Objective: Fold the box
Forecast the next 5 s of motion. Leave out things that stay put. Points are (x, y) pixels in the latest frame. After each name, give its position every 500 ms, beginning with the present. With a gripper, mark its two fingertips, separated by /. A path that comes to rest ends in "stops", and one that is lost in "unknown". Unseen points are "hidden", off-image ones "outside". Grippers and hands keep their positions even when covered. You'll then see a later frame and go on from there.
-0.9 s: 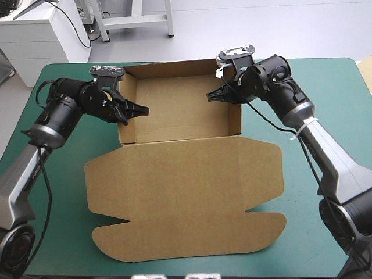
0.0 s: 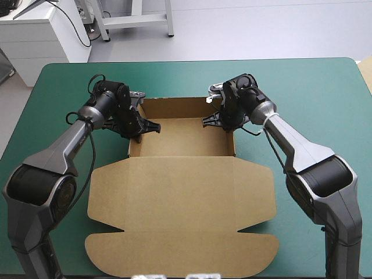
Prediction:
brown cardboard box: (183, 193) (183, 194) (183, 194) (183, 194) (183, 194) (183, 194) (183, 194) (191, 195) (208, 189) (269, 165) (331, 162)
left gripper: (136, 141)/(140, 142) (134, 136)/(151, 142) (130, 113)/(152, 118) (118, 100)/(132, 95) (81, 115)/(98, 124) (79, 157)/(94, 173) (83, 199)/(95, 222) (84, 210)/(95, 235) (84, 219)/(95, 245) stops
right gripper: (227, 132)/(231, 131) (223, 129)/(235, 126) (226, 119)/(239, 117) (232, 107)/(247, 105) (234, 116)/(248, 115) (230, 127)/(243, 125) (226, 137)/(238, 134) (228, 137)/(236, 135) (245, 131)/(249, 130) (289, 115)/(293, 114) outside

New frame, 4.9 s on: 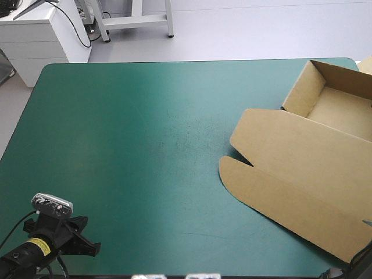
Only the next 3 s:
brown cardboard box: (328, 160) (337, 165) (340, 167) stops
right gripper: outside outside outside outside (331, 176)/(349, 163) (317, 225)/(331, 206) (305, 251)/(319, 227)

